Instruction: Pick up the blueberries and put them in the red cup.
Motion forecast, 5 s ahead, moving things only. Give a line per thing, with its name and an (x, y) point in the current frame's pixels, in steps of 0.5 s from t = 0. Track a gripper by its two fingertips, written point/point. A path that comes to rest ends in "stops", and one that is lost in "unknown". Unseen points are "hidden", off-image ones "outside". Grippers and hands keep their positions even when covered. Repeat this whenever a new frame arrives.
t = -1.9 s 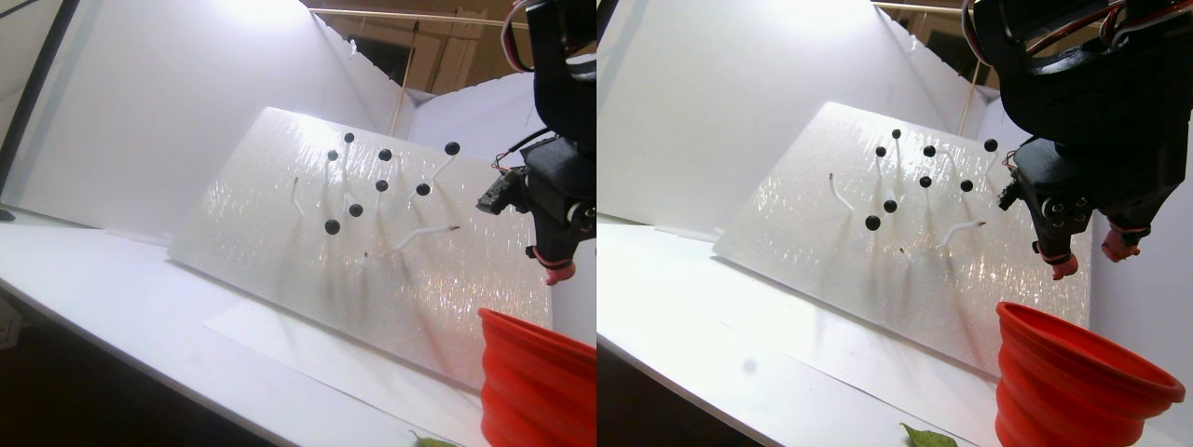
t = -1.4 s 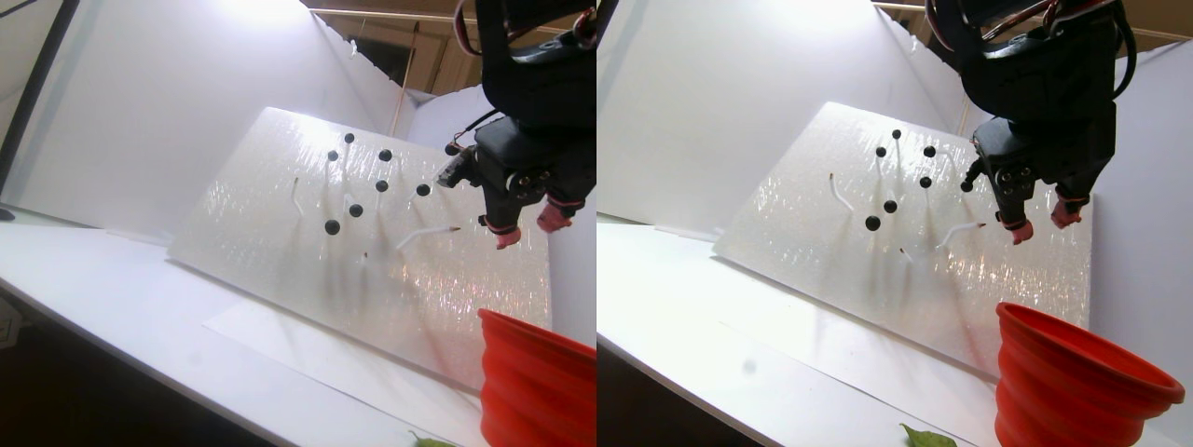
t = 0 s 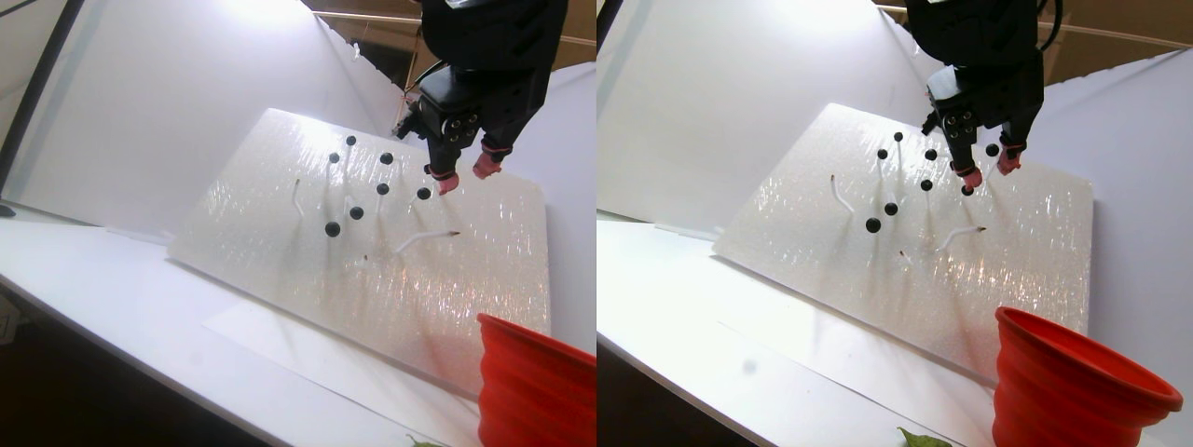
black gripper with pink fingertips: (447, 190)/(483, 173) (439, 183)/(472, 168) (436, 173)/(467, 159) (436, 161)/(466, 148) (436, 156)/(465, 143) (435, 152)/(465, 139) (436, 151)/(467, 138) (439, 152)/(470, 139) (442, 154)/(474, 140) (441, 159)/(474, 145) (440, 164)/(473, 149)

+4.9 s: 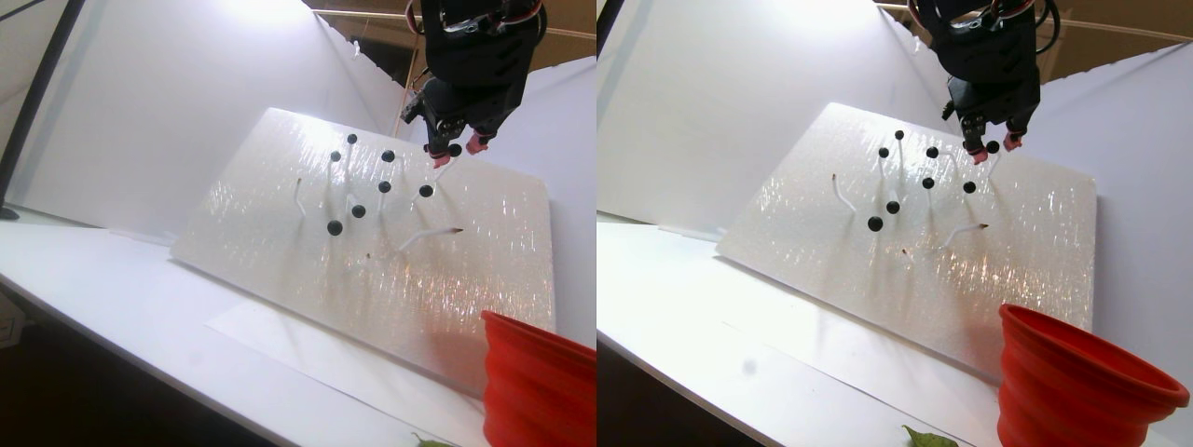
dark blueberry: (455, 149) (455, 149) (456, 149) (457, 149) (455, 155) (452, 155) (457, 160) (512, 162) (552, 183) (570, 213) hidden
black gripper with pink fingertips: (440, 164)/(474, 149) (438, 166)/(470, 151) (439, 163)/(470, 149) (442, 159)/(470, 147) (442, 163)/(467, 152) (439, 163)/(464, 152) (444, 169)/(469, 156) (496, 174)/(527, 158) (534, 196)/(569, 179) (551, 225)/(589, 208) (548, 239)/(591, 222)

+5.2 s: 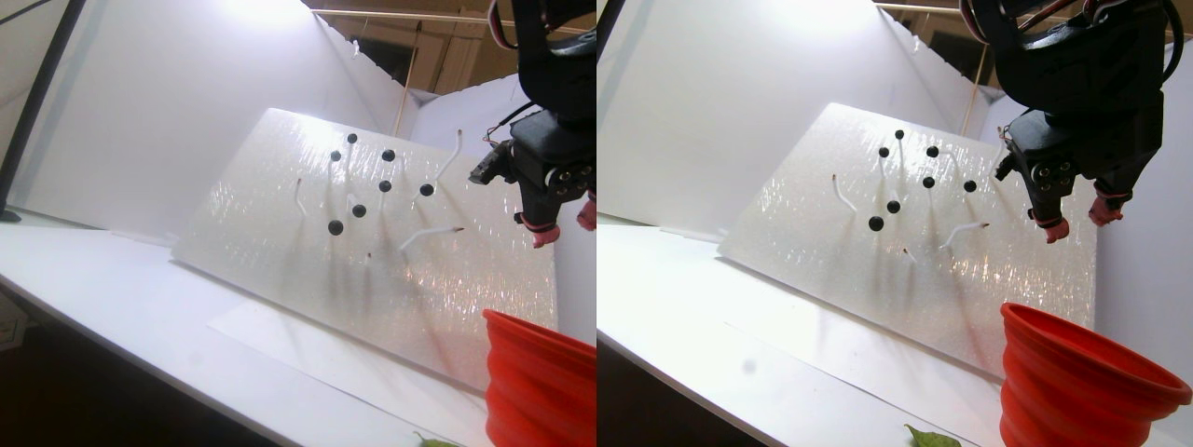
black gripper with pink fingertips: (544, 240)/(589, 223) (515, 218)/(556, 201) (481, 197)/(518, 181) (449, 179)/(485, 164) (431, 175)/(460, 160) (425, 175)/(457, 162) (422, 179)/(453, 166) (420, 183)/(448, 172) (419, 186)/(447, 175) (415, 191)/(441, 180) (414, 195)/(440, 184)

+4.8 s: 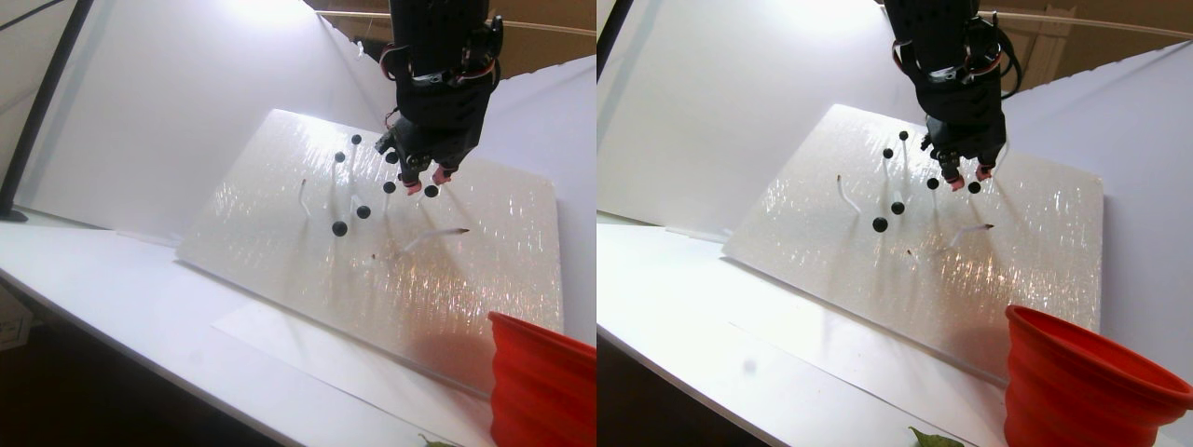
dark blueberry: (431, 192) (429, 194) (431, 190) (428, 192) (427, 194) (429, 192) (429, 197) (429, 194) (433, 184) (462, 188) (507, 197)
black gripper with pink fingertips: (414, 192)/(440, 181) (414, 199)/(440, 188) (414, 196)/(440, 184) (414, 200)/(440, 189) (415, 203)/(440, 192) (418, 202)/(441, 192) (418, 207)/(441, 196) (418, 204)/(441, 193) (421, 195)/(446, 183) (448, 200)/(477, 186) (490, 212)/(524, 196)

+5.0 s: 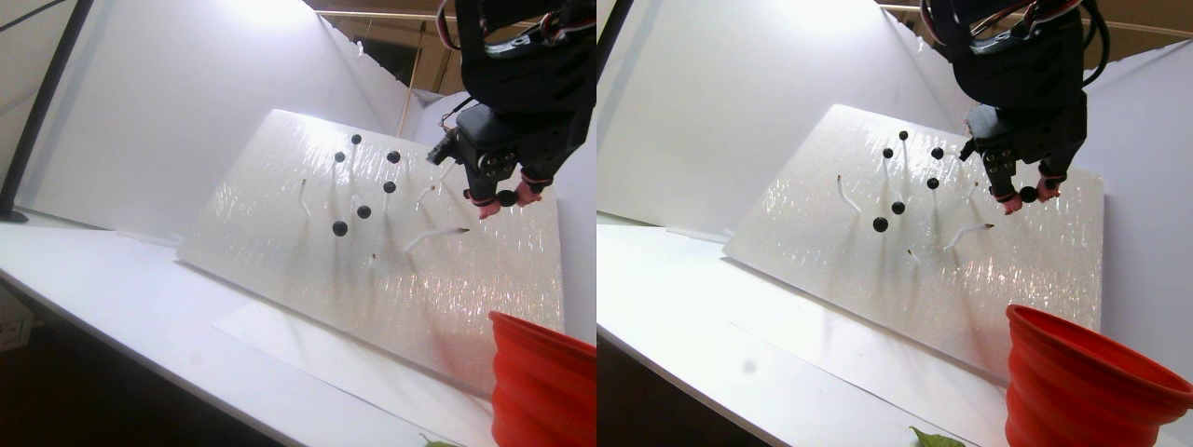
dark blueberry: (507, 197) (559, 177) hidden hidden hidden hidden hidden hidden hidden hidden hidden
black gripper with pink fingertips: (490, 212)/(524, 196) (541, 192)/(578, 175) (547, 193)/(590, 176) (553, 195)/(603, 177) (535, 203)/(583, 186) (494, 194)/(535, 178) (459, 181)/(498, 167) (433, 174)/(470, 162) (407, 170)/(443, 159) (385, 173)/(420, 165) (373, 190)/(408, 182)

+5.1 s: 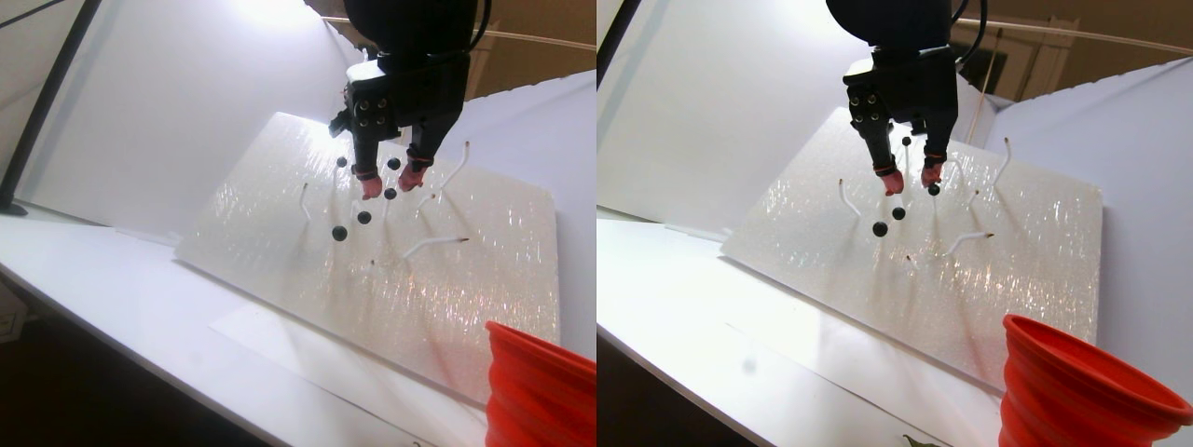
dark blueberry: (362, 212) (364, 215) (365, 218) (366, 218) (367, 218) (367, 217) (367, 217) (368, 214) (370, 215) (372, 216) (386, 207)
black gripper with pink fingertips: (371, 194)/(406, 186) (363, 202)/(397, 195) (355, 210)/(389, 202) (352, 215)/(387, 208) (352, 220)/(386, 212) (352, 218)/(384, 211) (352, 222)/(384, 215) (353, 222)/(384, 216) (357, 223)/(385, 216) (361, 223)/(386, 216) (374, 213)/(399, 207)

